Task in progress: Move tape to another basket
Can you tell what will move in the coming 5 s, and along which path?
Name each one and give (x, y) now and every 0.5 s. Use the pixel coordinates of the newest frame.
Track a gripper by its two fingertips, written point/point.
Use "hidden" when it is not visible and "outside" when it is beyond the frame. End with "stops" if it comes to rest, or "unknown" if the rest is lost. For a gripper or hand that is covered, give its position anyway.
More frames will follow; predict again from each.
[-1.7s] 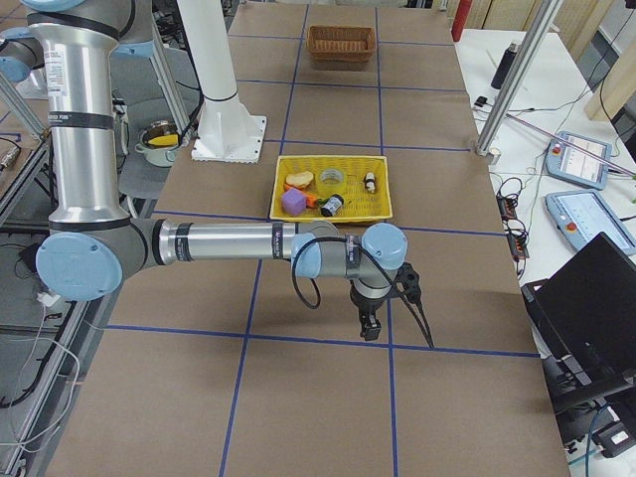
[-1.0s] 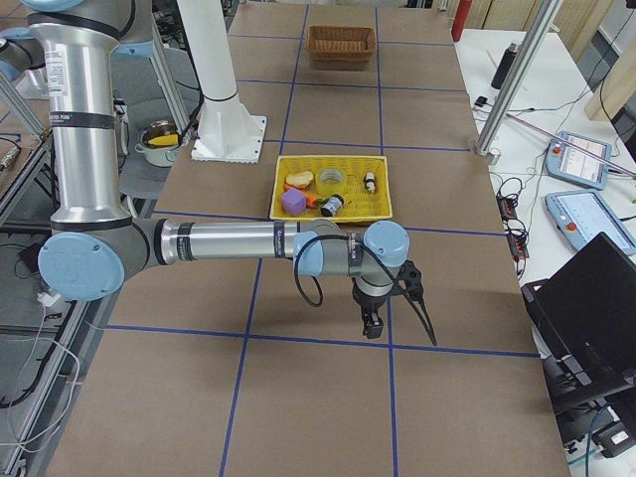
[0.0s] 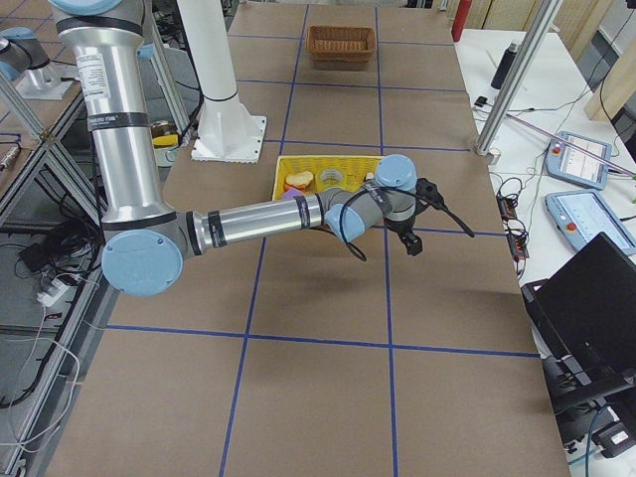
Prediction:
yellow tape roll: (331, 181) (331, 181) (331, 181) (333, 180) (342, 173) (351, 166) (365, 145) (369, 119) (363, 98) (359, 85) (358, 78)
robot's left gripper: outside outside outside outside outside outside outside outside outside/(385, 1) (389, 22)/(381, 20) (371, 45)/(362, 39)
robot's right gripper: (391, 228)/(410, 252) (370, 180)/(385, 201) (346, 174)/(359, 191) (333, 180)/(344, 194) (335, 186)/(339, 192) (352, 175)/(355, 179) (374, 150)/(376, 155) (376, 123)/(379, 128) (367, 103)/(368, 108) (358, 91)/(359, 96) (356, 86)/(357, 90)

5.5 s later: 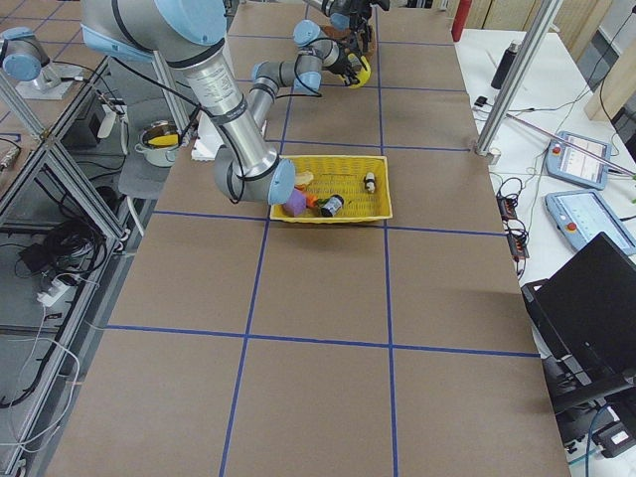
yellow tape roll: (357, 72) (358, 72) (358, 71) (358, 68) (357, 67) (357, 65) (356, 62) (356, 59) (355, 43) (355, 27) (350, 24)
robot's left gripper: (364, 52)/(354, 45) (361, 54)/(352, 46) (358, 62)/(349, 53) (357, 63)/(348, 54) (355, 63)/(350, 57) (355, 63)/(350, 57) (356, 63)/(351, 57) (354, 58)/(350, 52) (356, 43)/(354, 38) (355, 23)/(354, 19) (350, 17)/(351, 13)
robot's right gripper: (357, 79)/(358, 83) (358, 78)/(359, 83) (358, 77)/(359, 81) (357, 75)/(359, 79) (356, 72)/(358, 79) (352, 62)/(357, 83) (352, 64)/(357, 85) (376, 98)/(380, 119) (401, 137)/(408, 156) (409, 189)/(424, 209) (402, 257)/(418, 286)

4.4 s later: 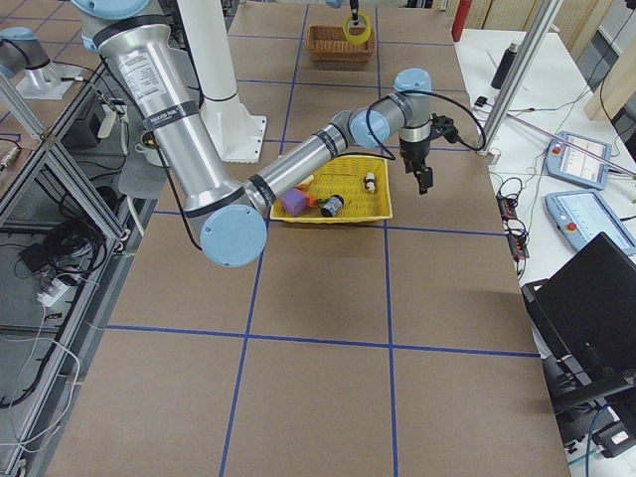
yellow tape roll: (357, 28) (351, 25) (346, 23) (343, 25) (340, 31) (338, 40) (336, 46) stops
robot's left gripper: (356, 28)/(355, 23) (352, 18)/(353, 14) (345, 20)/(346, 17) (342, 24)/(343, 21) (339, 27)/(340, 23) (338, 25)/(338, 21) (350, 14)/(350, 10) (370, 3)/outside outside outside outside
robot's right gripper: (409, 173)/(422, 192) (407, 239)/(423, 265) (379, 300)/(391, 334) (364, 316)/(374, 352) stops

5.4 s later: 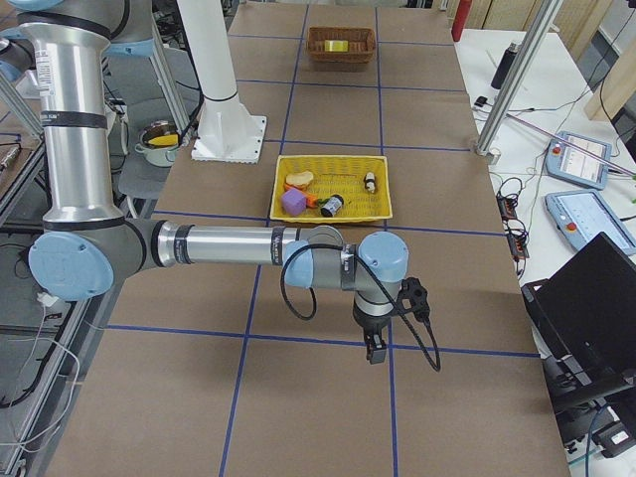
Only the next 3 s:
robot's right gripper: (362, 320)/(371, 356) (362, 321)/(370, 357) (360, 324)/(369, 360) (359, 326)/(367, 362) (357, 327)/(364, 364) stops

